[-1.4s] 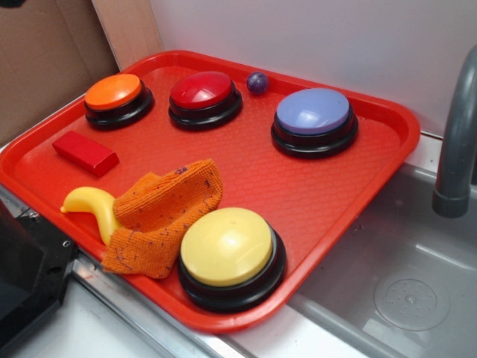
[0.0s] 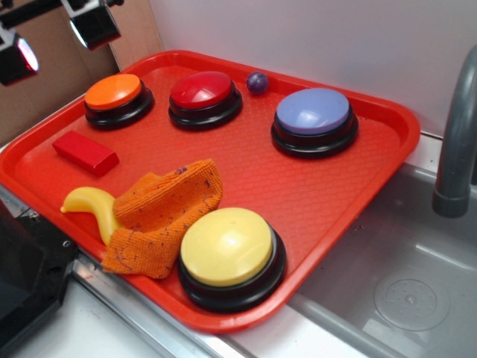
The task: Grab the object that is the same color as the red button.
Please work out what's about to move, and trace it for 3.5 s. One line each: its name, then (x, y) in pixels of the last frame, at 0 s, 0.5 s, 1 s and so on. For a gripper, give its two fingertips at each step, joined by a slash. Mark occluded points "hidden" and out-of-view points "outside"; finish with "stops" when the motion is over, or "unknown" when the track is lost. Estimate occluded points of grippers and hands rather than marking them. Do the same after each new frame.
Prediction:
red rectangular block: (86, 154) (86, 154) (86, 154) (86, 154) (89, 150) (90, 147) (88, 72) (102, 26)
robot's right gripper: (39, 74)/(102, 43) (61, 126)/(111, 91) (75, 148)/(120, 117) (76, 170)/(117, 139) (86, 171)/(120, 142) (89, 166)/(117, 143) (85, 97)/(123, 78) (93, 37)/(135, 26)

